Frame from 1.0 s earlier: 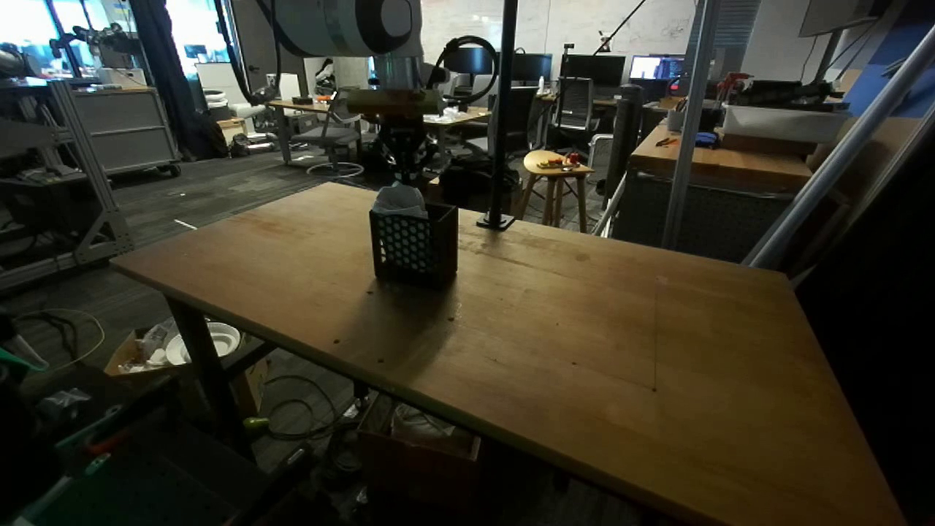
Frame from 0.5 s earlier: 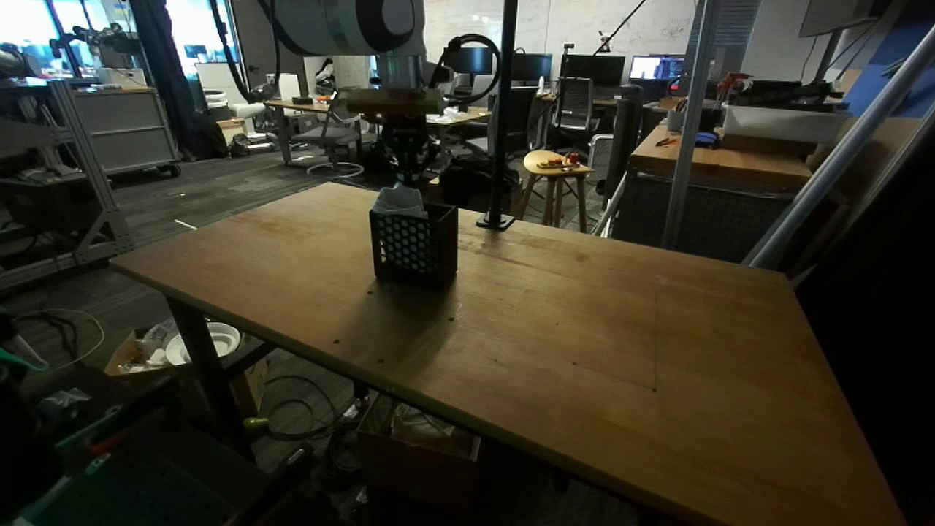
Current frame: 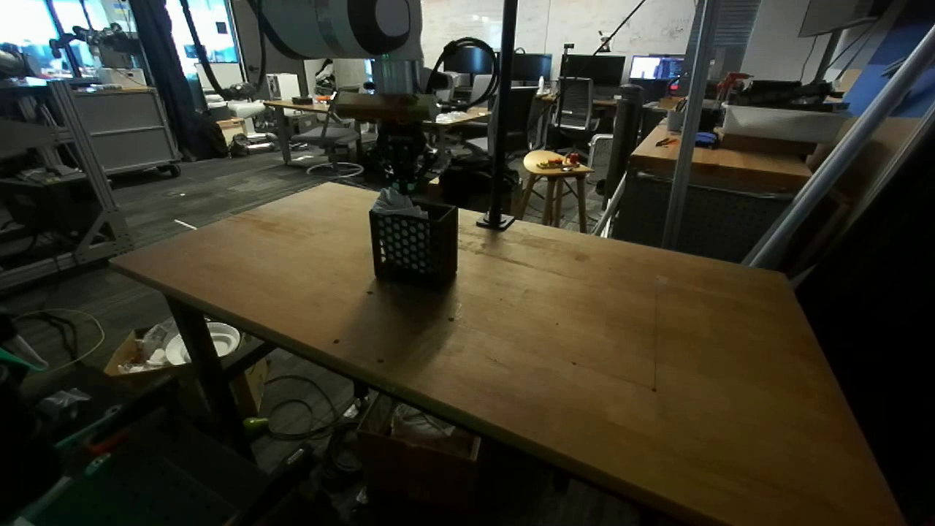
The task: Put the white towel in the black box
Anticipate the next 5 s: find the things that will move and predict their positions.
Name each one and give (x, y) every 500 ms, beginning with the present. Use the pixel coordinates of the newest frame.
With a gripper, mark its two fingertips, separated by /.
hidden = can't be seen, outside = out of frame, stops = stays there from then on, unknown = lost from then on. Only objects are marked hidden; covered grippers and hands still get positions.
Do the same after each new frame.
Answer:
white towel: (399, 221) (394, 228) (389, 237) (378, 245) stops
black perforated box: (415, 243) (408, 243) (400, 243) (385, 242) stops
gripper: (408, 205)/(406, 205) (400, 219)/(398, 219) (388, 229)/(387, 228) (375, 241)/(374, 241) (374, 240)/(372, 240) (388, 210)/(386, 210) (384, 207)/(382, 206) (378, 214)/(376, 214) (371, 224)/(369, 224) (364, 243)/(362, 242) (365, 249)/(364, 248)

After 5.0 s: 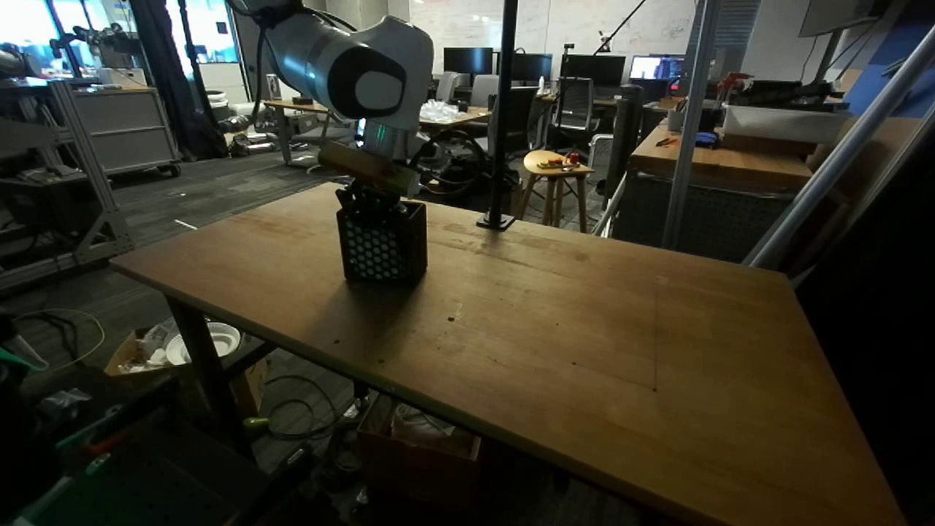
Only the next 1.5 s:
gripper: (365, 249)/(364, 248) (371, 241)/(369, 240) (391, 218)/(386, 217) (410, 207)/(385, 201)

